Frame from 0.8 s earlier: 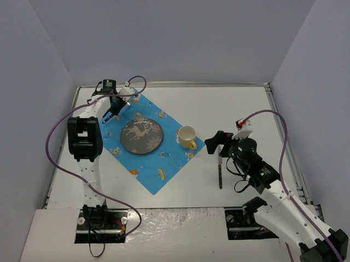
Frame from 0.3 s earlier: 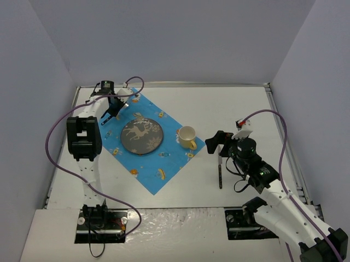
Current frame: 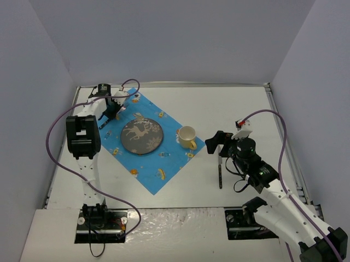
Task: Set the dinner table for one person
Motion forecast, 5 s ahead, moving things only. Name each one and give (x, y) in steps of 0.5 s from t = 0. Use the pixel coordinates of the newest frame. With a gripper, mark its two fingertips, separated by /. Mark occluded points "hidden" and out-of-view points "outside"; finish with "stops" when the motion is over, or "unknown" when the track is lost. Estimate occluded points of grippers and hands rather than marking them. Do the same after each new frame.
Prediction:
black-handled table knife: (220, 165) (220, 165) (220, 165) (220, 165) (218, 164) (213, 154) (190, 148) (172, 155) (166, 156) (166, 156) (165, 158)
robot's left gripper: (115, 116)/(115, 117) (113, 114)/(116, 117) (105, 101)/(118, 108) (82, 88)/(103, 89) (83, 119)/(105, 118) (83, 119)/(105, 118) (80, 119)/(103, 117) stops
robot's right gripper: (207, 141)/(224, 142) (207, 143)/(224, 144) (212, 150)/(230, 154) (210, 166)/(224, 168) (216, 168)/(219, 169) (220, 163)/(220, 164) (190, 151)/(191, 151) (169, 158)/(170, 159) (164, 158)/(164, 158) (164, 159)/(165, 159) (159, 157)/(164, 161)

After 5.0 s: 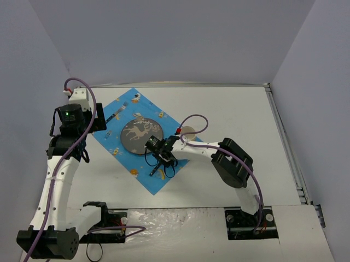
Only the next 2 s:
robot's left gripper: (78, 121)/(101, 119) (78, 121)/(101, 119) (77, 125)/(100, 122) (67, 142)/(93, 138) (62, 154)/(88, 150)
robot's right gripper: (159, 157)/(164, 161) (153, 144)/(168, 151) (199, 119)/(221, 125) (245, 122)/(269, 129) (258, 128)/(281, 134)

